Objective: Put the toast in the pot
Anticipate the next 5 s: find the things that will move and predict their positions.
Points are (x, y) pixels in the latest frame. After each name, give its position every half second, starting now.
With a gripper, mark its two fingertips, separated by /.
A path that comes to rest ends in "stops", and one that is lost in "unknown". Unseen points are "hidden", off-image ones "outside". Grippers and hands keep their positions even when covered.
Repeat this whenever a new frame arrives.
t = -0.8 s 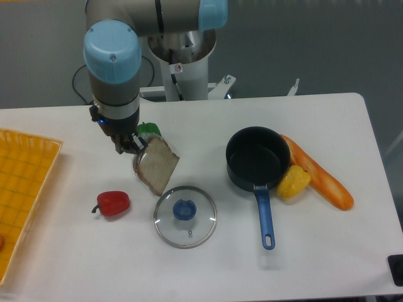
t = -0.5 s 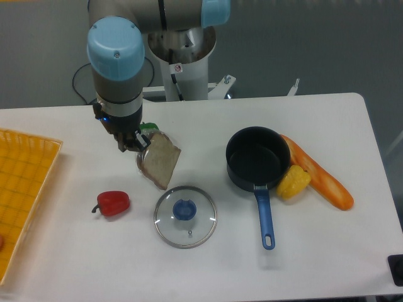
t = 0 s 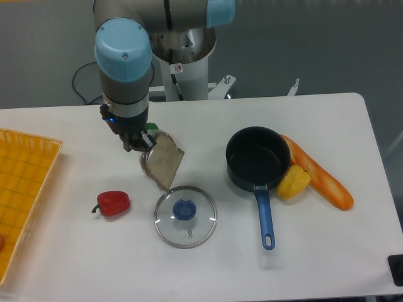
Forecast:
toast slice in clear wrap: (162, 160) (172, 159) (195, 154) (224, 146) (245, 140) (252, 138) (255, 139) (258, 141) (259, 143) (260, 145) (259, 148)
gripper: (128, 148)/(128, 148) (138, 147)/(138, 147) (163, 138)/(163, 138) (203, 126)/(203, 126) (222, 118)/(222, 118) (233, 114)/(233, 114) (234, 115)/(234, 115) (239, 119)/(239, 119) (239, 122)/(239, 122) (240, 122)/(240, 122) (240, 127)/(240, 127)

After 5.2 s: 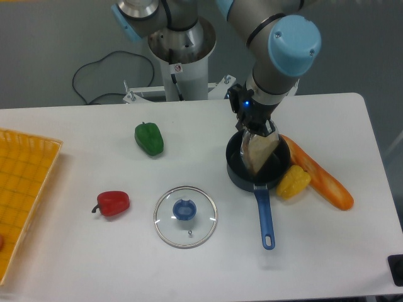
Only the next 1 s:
toast slice in clear wrap: (259, 149) (257, 153) (255, 158)
gripper: (240, 127)/(240, 127) (239, 133)/(239, 133) (250, 150)/(231, 125)

